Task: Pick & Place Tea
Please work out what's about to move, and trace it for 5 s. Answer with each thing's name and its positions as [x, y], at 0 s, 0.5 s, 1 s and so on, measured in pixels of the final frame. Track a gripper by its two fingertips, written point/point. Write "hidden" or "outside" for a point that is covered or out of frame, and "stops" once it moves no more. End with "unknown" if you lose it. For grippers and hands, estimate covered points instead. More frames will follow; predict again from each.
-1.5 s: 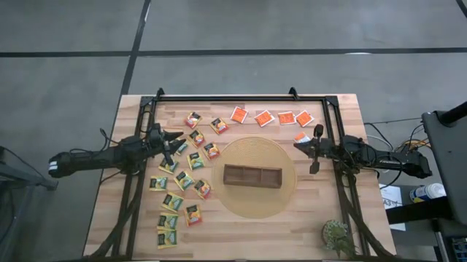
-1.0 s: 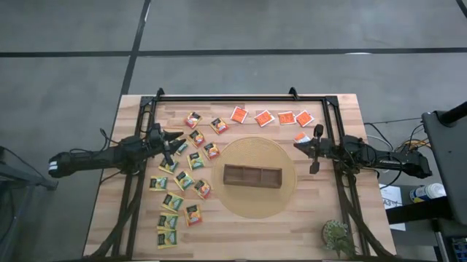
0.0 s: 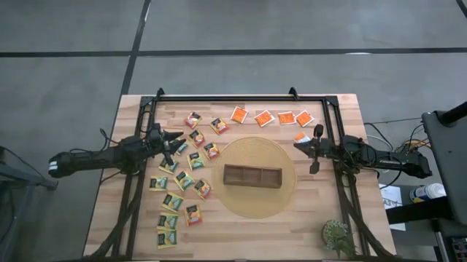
robot's left gripper: [183, 134]/[186, 140] [183, 134]/[186, 140] [183, 134]/[186, 140] [183, 134]/[186, 140] [183, 134]/[185, 138] [182, 130]/[183, 134] [182, 135]/[181, 140] [179, 139]/[176, 144] [177, 147]/[173, 154] [180, 157]/[175, 163] [177, 175]/[170, 184]

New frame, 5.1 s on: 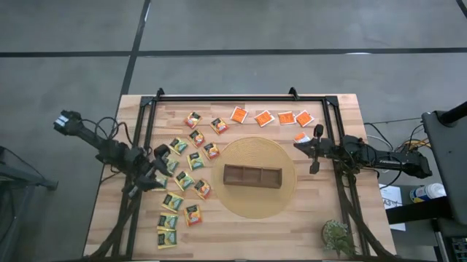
robot's left gripper: [176, 179]/[169, 189] [191, 191]/[187, 201] [196, 198]/[194, 210] [204, 213]/[204, 225] [206, 211]/[208, 222] [204, 221]/[205, 232] [192, 240]/[194, 250] [180, 248]/[186, 252] [175, 247]/[182, 250] [181, 258]/outside [177, 254]/[184, 258]

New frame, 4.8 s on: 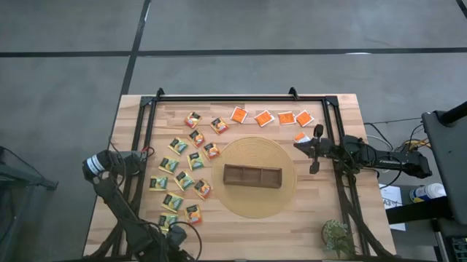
green and yellow tea bag: [167, 239] hidden hidden hidden hidden hidden hidden hidden [236, 171] stops
robot's left gripper: [180, 258]/outside [173, 254]/[180, 258] [168, 247]/[176, 251] [171, 242]/[178, 244] [171, 241]/[179, 243] [176, 247]/[177, 247] [186, 243]/[186, 243] [203, 201]/[203, 201] [232, 175]/[232, 175] [240, 175]/[240, 175] [239, 175]/[239, 175]

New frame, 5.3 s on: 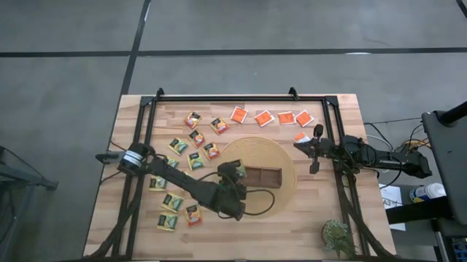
robot's left gripper: [238, 174]/[238, 174] [235, 172]/[235, 172] [235, 171]/[235, 172] [235, 170]/[235, 173] [235, 167]/[235, 173] [232, 168]/[233, 174] [207, 173]/[212, 178] [193, 189]/[199, 192] [184, 213]/[191, 216] [171, 226]/[178, 229] [170, 224]/[176, 226]

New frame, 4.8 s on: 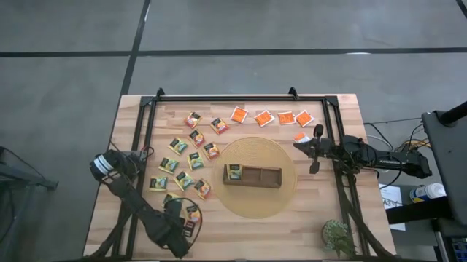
green and yellow tea bag: hidden hidden hidden [201, 186] [226, 175] [233, 170] stops
robot's left gripper: [171, 222]/[177, 224] [173, 230]/[174, 231] [180, 220]/[181, 221] [218, 190]/[218, 190] [233, 178]/[233, 179] [239, 172]/[239, 173] [238, 170]/[238, 171] [238, 172]/[238, 172] [238, 171]/[238, 172] [237, 169]/[238, 175] [240, 170]/[241, 176]

